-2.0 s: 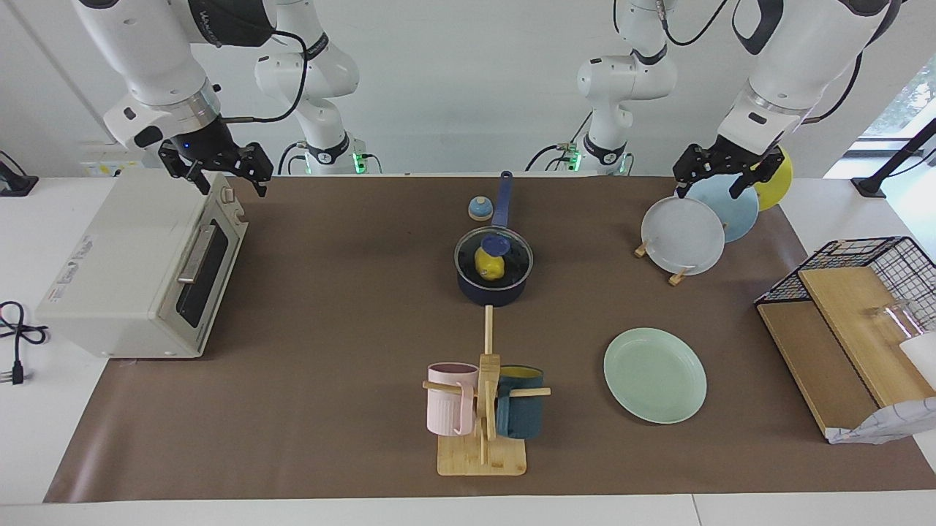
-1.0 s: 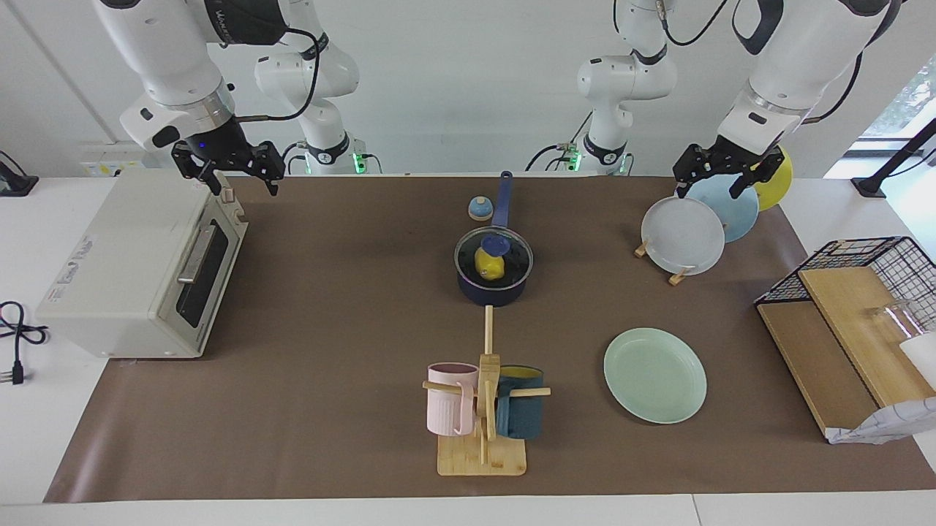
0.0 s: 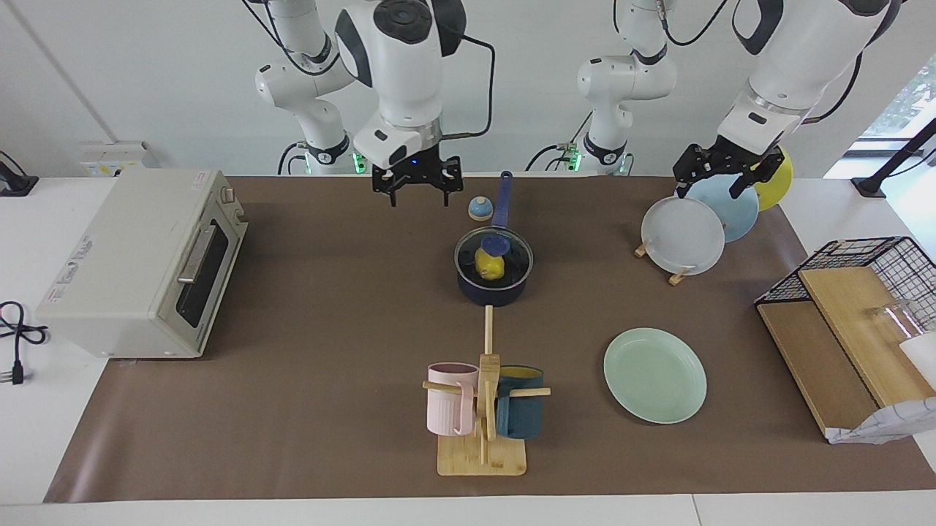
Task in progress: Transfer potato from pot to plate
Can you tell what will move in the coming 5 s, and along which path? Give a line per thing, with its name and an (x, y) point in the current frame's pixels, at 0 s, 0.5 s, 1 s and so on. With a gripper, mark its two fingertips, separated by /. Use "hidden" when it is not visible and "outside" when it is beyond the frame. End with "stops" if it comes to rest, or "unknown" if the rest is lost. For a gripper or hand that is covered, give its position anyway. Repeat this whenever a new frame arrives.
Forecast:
glass lid with blue knob: (493, 256) (493, 256) (493, 256) (493, 256) (493, 256) (493, 256) (494, 253) (454, 270) (382, 292) (317, 302) (293, 308)
robot's left gripper: (685, 194)/(734, 193) (685, 194)/(734, 193) (685, 194)/(734, 193) (685, 194)/(734, 193) (685, 194)/(734, 193) (685, 194)/(734, 193) (685, 194)/(734, 193) (683, 194)/(732, 194) (598, 210)/(645, 208) (492, 243)/(532, 239) (479, 259)/(517, 254)
robot's right gripper: (397, 204)/(445, 203) (455, 220)/(500, 220) (475, 239)/(517, 238) (478, 252)/(520, 251) (475, 253)/(515, 252) (481, 255)/(509, 254) (482, 254)/(509, 253) (443, 262)/(474, 262) (364, 288)/(397, 286) (296, 299)/(327, 295) (274, 309)/(303, 304)

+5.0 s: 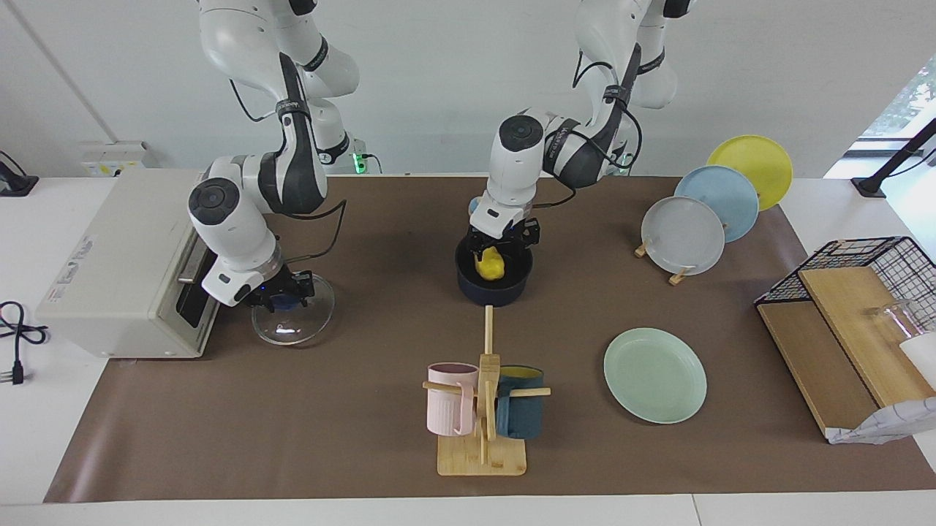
yellow potato: (490, 263) (490, 263) (490, 263) (490, 263) (490, 264) (507, 261) (545, 254) (661, 304) (665, 365) (662, 369) (658, 375)
robot's left gripper: (479, 260)/(517, 254) (467, 260)/(504, 253) (466, 260)/(502, 253) (468, 261)/(500, 255) (474, 262)/(496, 258) (488, 258)/(511, 253) (541, 247)/(567, 243) (648, 296)/(676, 295) (652, 357)/(679, 358) (650, 361)/(676, 362) (643, 358)/(687, 360)
robot's right gripper: (274, 309)/(303, 304) (283, 305)/(311, 300) (271, 304)/(313, 296) (258, 282)/(304, 274) (253, 251)/(302, 244) (241, 214)/(292, 207) (225, 203)/(276, 199) (216, 196)/(269, 193) (216, 202)/(267, 199) (215, 200)/(266, 197) (204, 196)/(257, 194)

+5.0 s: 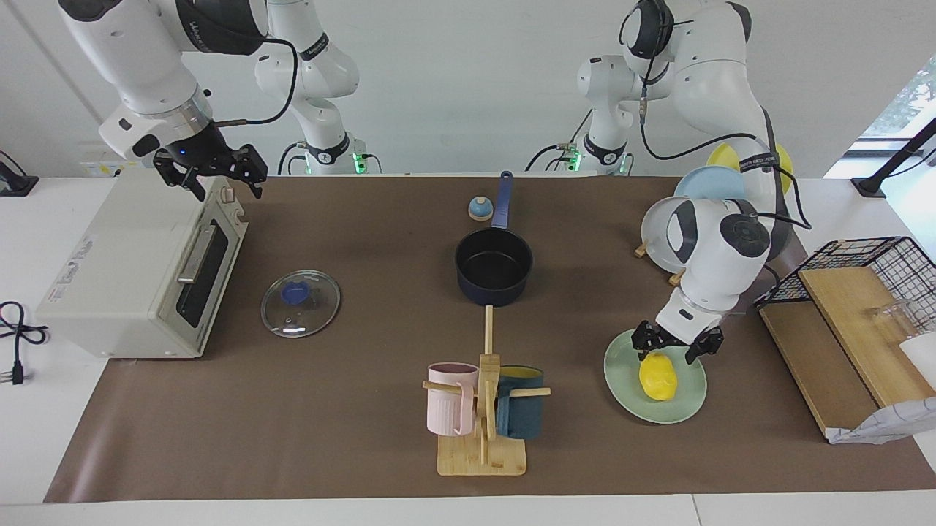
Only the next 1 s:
robot's left gripper: (645, 358)/(689, 360) (695, 304)/(743, 302) (712, 201)/(762, 197)

